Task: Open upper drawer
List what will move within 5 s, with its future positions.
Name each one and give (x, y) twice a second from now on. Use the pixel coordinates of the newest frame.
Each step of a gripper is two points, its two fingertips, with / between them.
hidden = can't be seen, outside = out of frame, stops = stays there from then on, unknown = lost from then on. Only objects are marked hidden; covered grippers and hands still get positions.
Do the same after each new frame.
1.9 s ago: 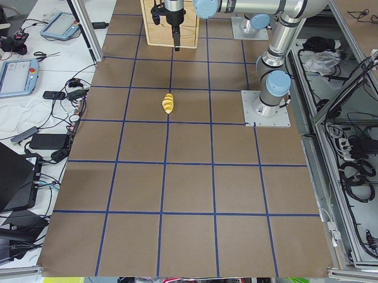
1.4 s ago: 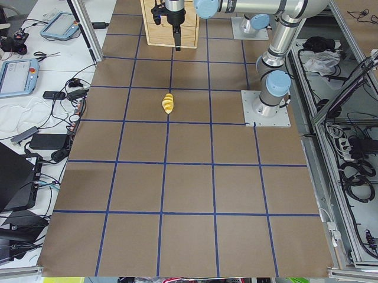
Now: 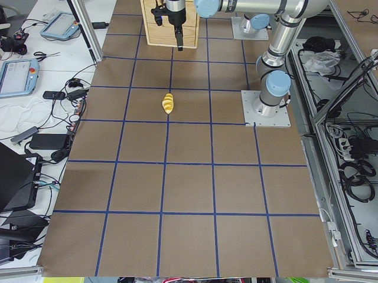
black two-finger gripper: (180, 51)/(180, 47) (176, 47)/(177, 43) (173, 42)/(173, 39) (170, 38)/(171, 35) (170, 32)/(170, 29) (170, 28)/(170, 25) (170, 26)/(170, 24) (171, 25)/(171, 23) (171, 25)/(171, 23) stops

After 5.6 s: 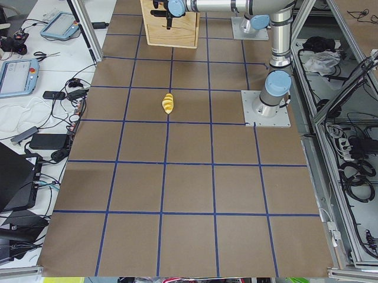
wooden drawer with black handle: (169, 12) (169, 13) (169, 14) (169, 15) (168, 16) (168, 17) (168, 18) (168, 20) (168, 21) (167, 24) (167, 25)
black two-finger gripper: (168, 29)/(168, 27) (166, 30)/(166, 28) (165, 31)/(165, 28) (163, 32)/(163, 30) (162, 34)/(162, 32) (161, 35)/(161, 32) (159, 36)/(159, 34) (157, 38)/(157, 36) (155, 40)/(155, 38) stops

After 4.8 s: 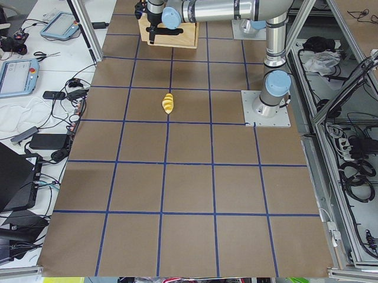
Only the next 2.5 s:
black two-finger gripper: (152, 44)/(152, 41) (153, 41)/(153, 38) (155, 39)/(155, 36) (160, 44)/(160, 41) (166, 49)/(166, 46) (169, 52)/(169, 49)

